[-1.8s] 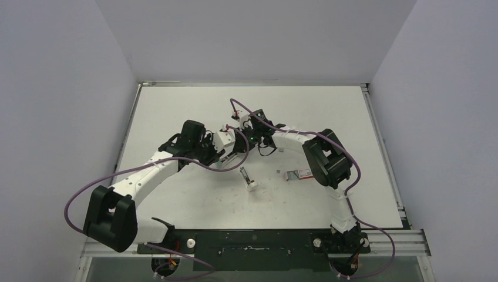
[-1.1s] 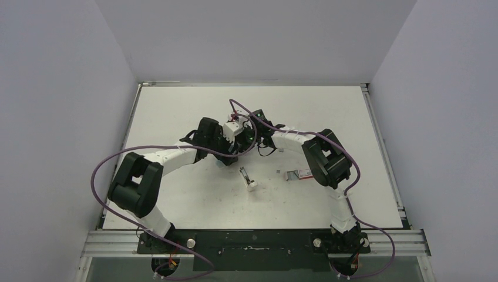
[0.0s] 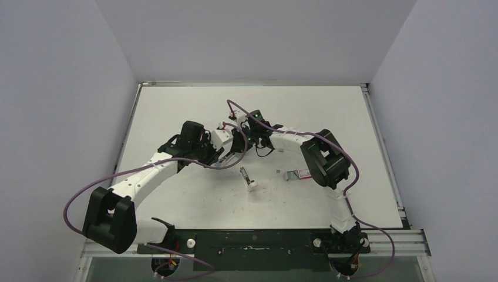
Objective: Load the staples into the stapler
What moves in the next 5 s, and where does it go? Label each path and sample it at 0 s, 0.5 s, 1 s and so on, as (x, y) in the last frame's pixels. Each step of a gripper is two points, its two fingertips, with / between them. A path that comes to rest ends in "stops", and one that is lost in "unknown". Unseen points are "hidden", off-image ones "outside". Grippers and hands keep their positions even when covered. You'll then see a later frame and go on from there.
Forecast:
robot's left gripper: (213, 156)/(216, 161) (213, 157)/(216, 163) (213, 159)/(216, 164) (214, 157)/(217, 163) (228, 152)/(231, 157) (200, 194)/(200, 195) (205, 182)/(210, 193) (220, 144)/(234, 158) (226, 141)/(235, 148) (226, 148)/(233, 154) (229, 148)/(232, 152)

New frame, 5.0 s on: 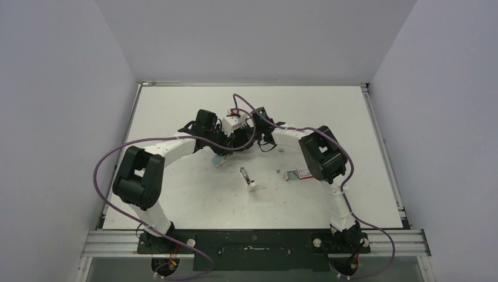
light blue stapler: (223, 157) (227, 152) (232, 147) (236, 143) (240, 146) (240, 146) (238, 142) (238, 141) (240, 141) (241, 140) (248, 134)
robot's left gripper: (229, 148)/(232, 151) (238, 146)/(240, 150) (239, 135)/(241, 140) (240, 136)/(242, 141) (244, 140)/(246, 145) (244, 140)/(246, 145) (241, 136)/(243, 142) (243, 136)/(245, 141) (244, 136)/(246, 141) (244, 135)/(246, 140) (246, 130)/(249, 135)
robot's right gripper: (231, 153)/(233, 152) (236, 160)/(239, 156) (242, 164)/(244, 162) (251, 159)/(254, 159) (251, 156)/(255, 158) (252, 155)/(256, 156) (250, 138)/(256, 136) (245, 138)/(250, 138) (243, 143)/(245, 144) (244, 140)/(246, 141) (253, 132)/(256, 133)

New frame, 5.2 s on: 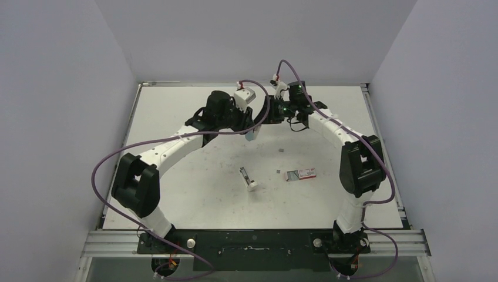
light blue stapler: (252, 131) (254, 125) (254, 138) (254, 141) (255, 141) (256, 140) (263, 137) (271, 134) (275, 132) (272, 129) (267, 130)
robot's left gripper: (250, 122)/(255, 125) (251, 111)/(262, 114) (248, 111)/(254, 121) (255, 126)/(254, 140) (257, 133)/(256, 143) (257, 138)/(256, 144) (260, 138)/(260, 145) (261, 140)/(261, 146) (259, 135)/(260, 152) (250, 120)/(261, 140) (247, 119)/(262, 132)
robot's right gripper: (254, 122)/(258, 122) (256, 116)/(260, 116) (254, 130)/(257, 129) (253, 133)/(256, 131) (253, 134)/(255, 133) (257, 131)/(260, 130) (277, 117)/(279, 119) (279, 120)/(281, 123) (280, 117)/(283, 119) (279, 114)/(283, 115) (277, 110)/(281, 112)

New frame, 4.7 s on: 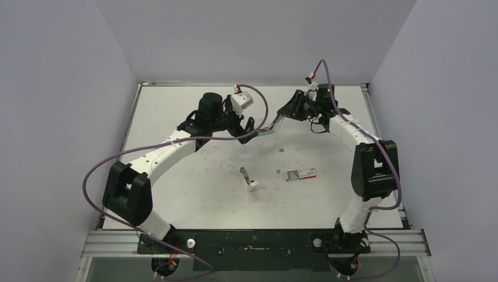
light blue stapler: (270, 127) (264, 133) (260, 138) (260, 142) (263, 145) (268, 144) stops
robot's left gripper: (245, 117)/(258, 133) (251, 117)/(266, 129) (242, 109)/(258, 119) (243, 111)/(258, 122) (243, 112)/(257, 123) (243, 112)/(257, 123) (243, 112)/(257, 123) (236, 111)/(251, 123) (229, 110)/(243, 123) (215, 109)/(229, 121) (210, 108)/(225, 119)
robot's right gripper: (279, 112)/(282, 114) (275, 113)/(278, 115) (269, 124)/(272, 126) (269, 132)/(272, 134) (274, 134)/(277, 136) (277, 136)/(283, 139) (277, 135)/(285, 138) (284, 137)/(293, 138) (289, 146)/(296, 140) (283, 156)/(286, 146) (281, 151)/(282, 146)

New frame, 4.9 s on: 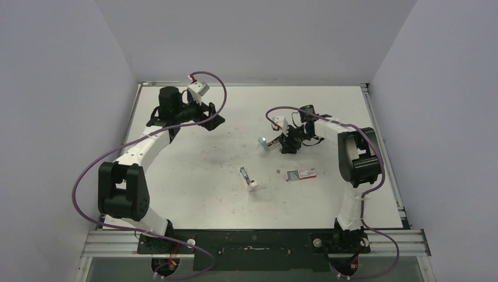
robot's left gripper: (210, 108)/(225, 119) (210, 108)/(225, 119) (210, 108)/(225, 119) (220, 115)/(232, 129) (233, 121)/(245, 135) (224, 120)/(238, 133) (218, 117)/(232, 129) (216, 116)/(231, 129) (215, 117)/(230, 131) (213, 115)/(228, 128) (210, 114)/(226, 128)
robot's right gripper: (281, 152)/(282, 146) (281, 151)/(281, 147) (281, 152)/(281, 149) (283, 153)/(284, 150) (286, 134)/(287, 132) (275, 129)/(276, 127) (273, 135)/(275, 133) (276, 141)/(278, 139) (281, 148)/(283, 146) (280, 143)/(281, 140) (278, 151)/(279, 148)

